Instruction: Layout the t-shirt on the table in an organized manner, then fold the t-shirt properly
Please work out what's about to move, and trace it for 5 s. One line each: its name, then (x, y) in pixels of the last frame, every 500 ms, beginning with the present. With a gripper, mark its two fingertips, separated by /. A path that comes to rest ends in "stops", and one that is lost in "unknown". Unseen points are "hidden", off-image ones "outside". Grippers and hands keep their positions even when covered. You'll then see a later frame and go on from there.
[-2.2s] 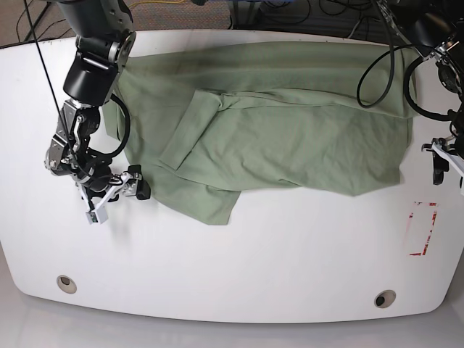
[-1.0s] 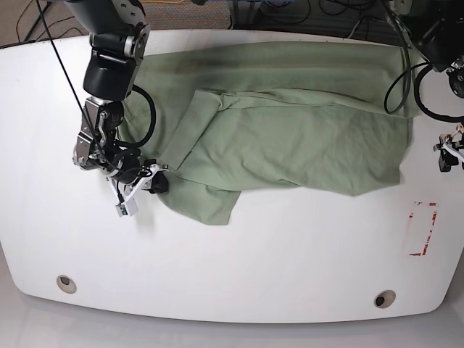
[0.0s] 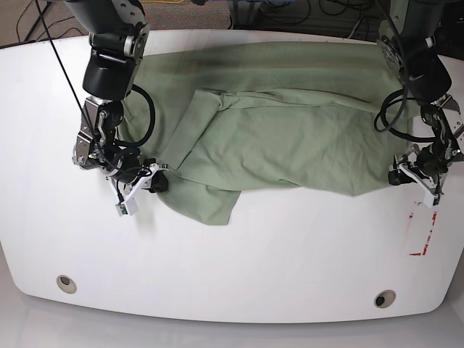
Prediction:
green t-shirt: (258, 122) (258, 122) (258, 122) (258, 122) (258, 122) (258, 122) (258, 122) (257, 125) (256, 129) (252, 132) (246, 136)
robot's left gripper: (409, 184)/(392, 185) (402, 183)/(384, 183) (398, 183)/(381, 183) (401, 184)/(382, 183) (403, 184)/(383, 184) (393, 185)/(382, 186) (388, 185)/(386, 185) (385, 195)/(384, 195) (397, 205)/(396, 205) (417, 203)/(415, 203) (423, 195)/(413, 194)
robot's right gripper: (164, 192)/(161, 192) (163, 192)/(160, 192) (163, 192)/(160, 192) (163, 192)/(160, 192) (163, 192)/(160, 192) (163, 192)/(160, 192) (163, 192)/(160, 193) (151, 203)/(149, 203) (142, 211)/(140, 211) (129, 214)/(127, 214) (131, 212)/(129, 212)

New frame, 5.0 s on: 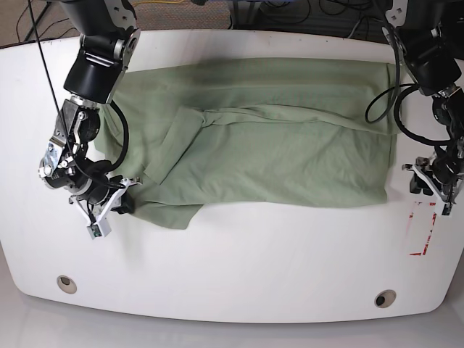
green t-shirt: (246, 136) (247, 136) (248, 136) (248, 136) (248, 136) (249, 136) (253, 137) (256, 137) (261, 135) (264, 133) (265, 133)
robot's left gripper: (423, 195)/(413, 194) (404, 193)/(385, 192) (389, 202)/(370, 202) (373, 202)/(355, 201) (361, 201)/(356, 201) (370, 210)/(369, 210) (377, 204)/(376, 204) (395, 202)/(394, 202) (404, 195)/(403, 194) (402, 181)/(401, 181) (401, 178)/(400, 178)
robot's right gripper: (131, 212)/(129, 212) (138, 202)/(136, 203) (139, 200)/(137, 201) (138, 200)/(136, 201) (138, 201)/(136, 201) (137, 201)/(135, 201) (135, 202)/(133, 203) (131, 201)/(128, 201) (116, 189)/(114, 189) (129, 173)/(122, 175) (164, 205)/(130, 210)

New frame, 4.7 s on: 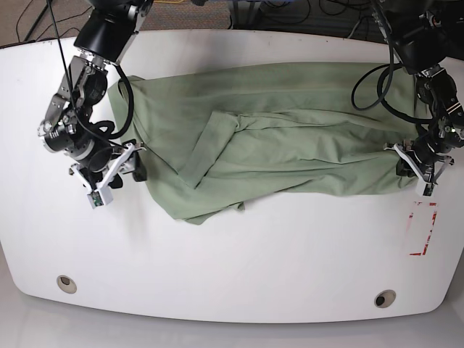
green t-shirt: (265, 133) (265, 133) (265, 133) (265, 133) (265, 133) (265, 133) (268, 132) (270, 130) (276, 127) (280, 121) (280, 118)
robot's left gripper: (400, 178)/(399, 177) (401, 178)/(400, 178) (401, 178)/(400, 178) (400, 178)/(400, 178) (400, 178)/(400, 177) (401, 180)/(400, 179) (415, 182)/(414, 182) (420, 192)/(419, 191) (435, 192)/(434, 192) (435, 172)/(434, 172) (429, 146)/(428, 146)
robot's right gripper: (147, 183)/(122, 190) (168, 209)/(139, 210) (177, 210)/(153, 206) (185, 212)/(168, 208) (181, 223)/(176, 222) (169, 216)/(168, 216) (157, 208)/(156, 208) (154, 196)/(153, 196) (151, 183)/(150, 183) (150, 161)/(149, 162) (153, 142)/(152, 142)

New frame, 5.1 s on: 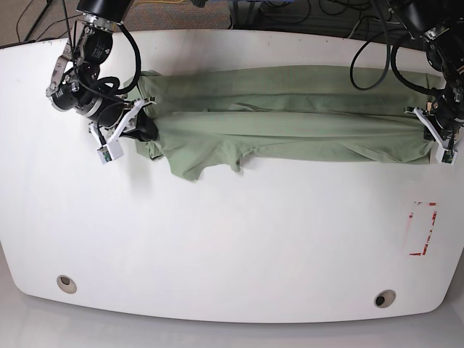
robot's left gripper: (428, 142)/(428, 141) (435, 132)/(416, 127) (437, 136)/(419, 131) (450, 141)/(431, 137) (452, 140)/(433, 137) (452, 140)/(433, 136) (446, 141)/(427, 137) (441, 143)/(422, 138) stops
robot's right gripper: (153, 140)/(151, 141) (152, 133)/(127, 140) (165, 173)/(140, 179) (192, 180)/(170, 184) (213, 170)/(192, 175) (205, 177)/(204, 177) (210, 198)/(210, 198) (213, 156)/(212, 156) (211, 122)/(210, 122) (226, 86)/(215, 97) (198, 88)/(183, 99)

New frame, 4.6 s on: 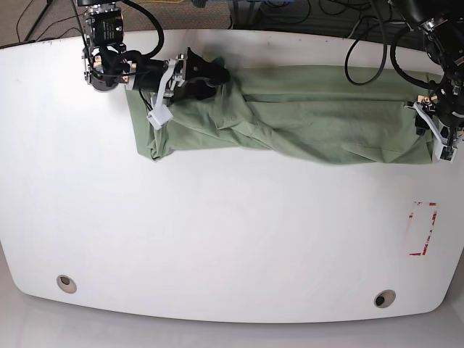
robot's left gripper: (439, 143)/(420, 138) (440, 143)/(421, 138) (440, 143)/(421, 138) (445, 140)/(426, 136) (441, 129)/(423, 128) (431, 130)/(414, 130) (430, 137)/(414, 138) (422, 141)/(406, 142) (416, 141)/(405, 141) (418, 144)/(416, 144) (432, 151)/(430, 151)
robot's right gripper: (222, 83)/(209, 95) (194, 92)/(180, 103) (206, 105)/(189, 116) (184, 114)/(168, 121) (182, 119)/(167, 124) stops

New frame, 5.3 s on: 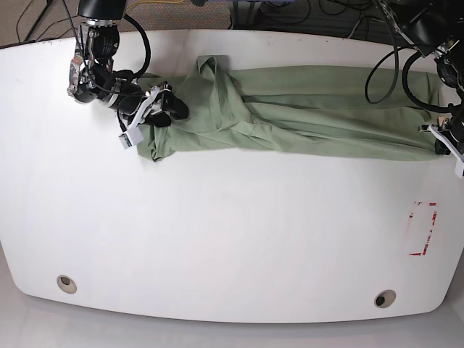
robot's left gripper: (441, 154)/(439, 154) (447, 136)/(445, 136) (449, 123)/(447, 123) (453, 122)/(451, 122) (463, 123)/(447, 120) outside/(459, 119) (453, 118)/(438, 122) (436, 129)/(421, 131) (447, 123)/(431, 125) (446, 120)/(430, 121) (438, 119)/(423, 120)

